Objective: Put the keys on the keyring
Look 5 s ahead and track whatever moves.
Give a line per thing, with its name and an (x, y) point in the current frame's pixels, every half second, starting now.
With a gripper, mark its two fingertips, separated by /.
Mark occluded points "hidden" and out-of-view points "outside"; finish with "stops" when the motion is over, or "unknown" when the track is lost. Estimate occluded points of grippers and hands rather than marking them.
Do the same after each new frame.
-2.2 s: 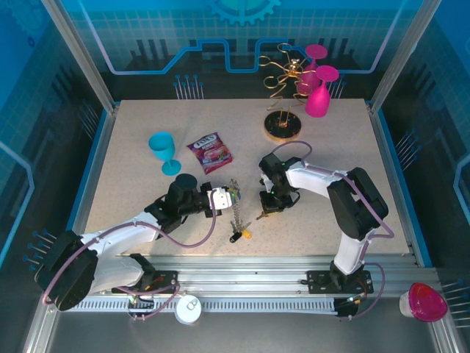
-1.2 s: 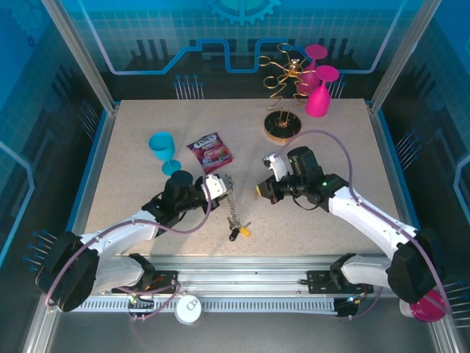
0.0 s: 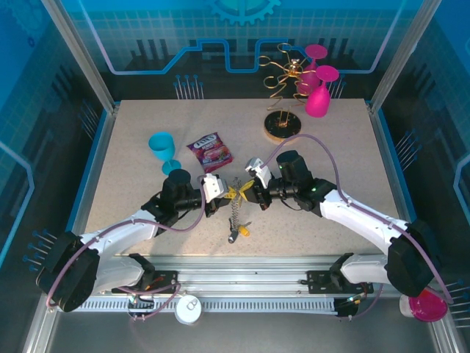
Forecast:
key with yellow tag: (242, 195) (241, 194) (239, 193) (238, 191) (238, 190) (239, 189) (239, 189) (251, 196) (261, 208) stops
robot's right gripper: (241, 192)/(241, 192) (240, 191)/(240, 191) (239, 190)/(239, 189) (238, 185)/(239, 185) (238, 186)/(239, 186) (240, 186)/(240, 186) (240, 185)/(240, 185) (252, 185)/(252, 185) (267, 206)/(268, 206) (255, 194)/(260, 188) (242, 192)/(243, 186)

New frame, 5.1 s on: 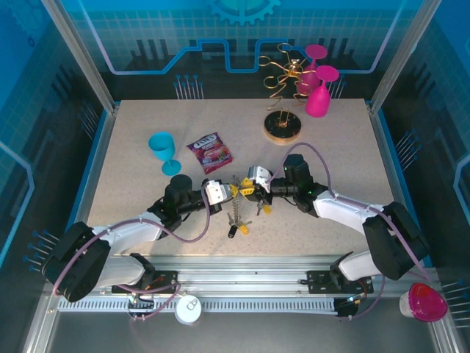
robot's left gripper: (237, 190)/(237, 190) (237, 190)/(237, 190) (232, 189)/(234, 195) (229, 194)/(231, 200) (230, 196)/(230, 197) (231, 189)/(231, 189) (235, 191)/(235, 191) stops
robot's right gripper: (241, 191)/(242, 186) (238, 191)/(238, 188) (237, 189)/(237, 189) (235, 194)/(235, 194) (233, 196)/(233, 195) (241, 197)/(241, 190) (237, 192)/(237, 190) stops

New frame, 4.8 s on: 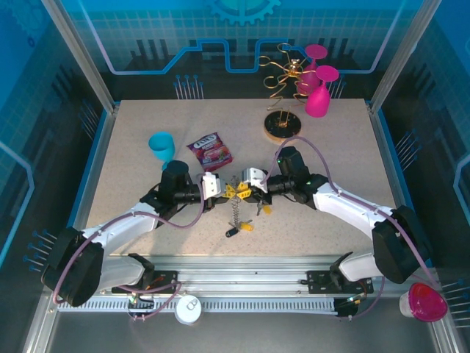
robot's right gripper: (239, 195)/(238, 191) (238, 194)/(238, 193) (236, 197)/(236, 196) (236, 197)/(236, 197) (255, 190)/(256, 187) (262, 196)/(265, 193) (243, 200)/(244, 196) (240, 198)/(240, 198) (239, 200)/(239, 199) (238, 200)/(238, 199) (260, 187)/(262, 185)

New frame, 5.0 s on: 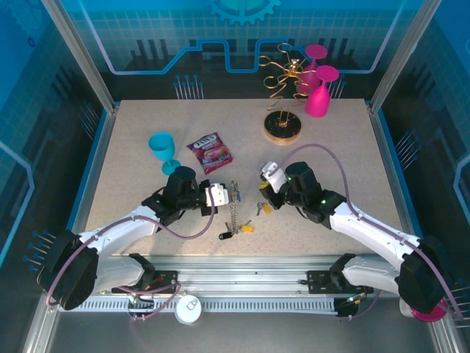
key with yellow tag: (264, 209) (264, 209) (264, 209) (264, 209) (263, 208) (262, 207) (260, 214) (258, 221) (258, 223) (258, 222) (259, 217)
robot's right gripper: (261, 187)/(263, 185) (269, 204)/(276, 202) (264, 201)/(270, 206) (263, 203)/(267, 207) (263, 204)/(265, 206) (264, 201)/(265, 201) (266, 221)/(266, 221) (266, 225)/(267, 225) (260, 224)/(264, 223) (263, 224)/(264, 224) (262, 210)/(262, 210)

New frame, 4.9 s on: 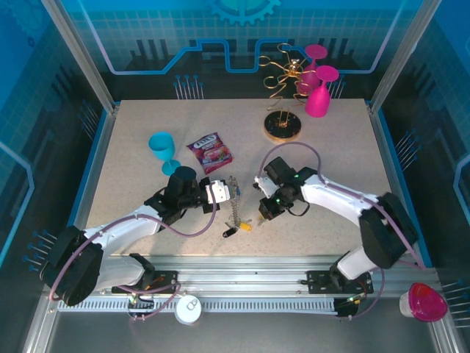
key with yellow tag: (261, 219) (253, 210) (244, 205) (242, 202) (242, 202) (241, 202) (241, 201) (241, 201) (241, 201) (249, 206) (263, 218)
robot's left gripper: (232, 191)/(232, 192) (234, 194)/(234, 195) (237, 198)/(237, 198) (237, 198)/(237, 198) (237, 198)/(237, 198) (237, 198)/(237, 198) (237, 199)/(237, 199) (237, 199)/(237, 199) (237, 200)/(237, 200) (238, 198)/(238, 198) (238, 195)/(238, 195)
robot's right gripper: (263, 215)/(264, 215) (253, 207)/(254, 207) (244, 201)/(244, 201) (241, 199)/(241, 199) (241, 198)/(241, 198) (241, 198)/(241, 197) (241, 196)/(241, 196) (241, 195)/(242, 195) (241, 196)/(241, 195) (244, 198)/(244, 198) (267, 217)/(268, 217)

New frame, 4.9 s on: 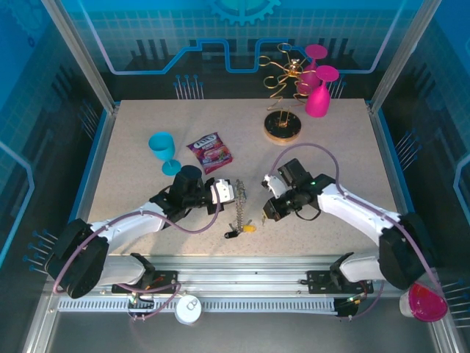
key with yellow tag: (264, 218) (263, 221) (263, 221) (263, 221) (262, 221) (255, 212) (247, 203) (245, 201) (244, 199) (243, 197) (242, 192)
robot's right gripper: (265, 213)/(266, 213) (269, 218)/(269, 218) (267, 220)/(271, 219) (266, 221)/(269, 221) (267, 220)/(268, 220) (258, 201)/(259, 201) (246, 198)/(246, 198) (244, 198)/(244, 197) (242, 196)/(243, 196) (242, 191)/(242, 191) (241, 187)/(241, 187)

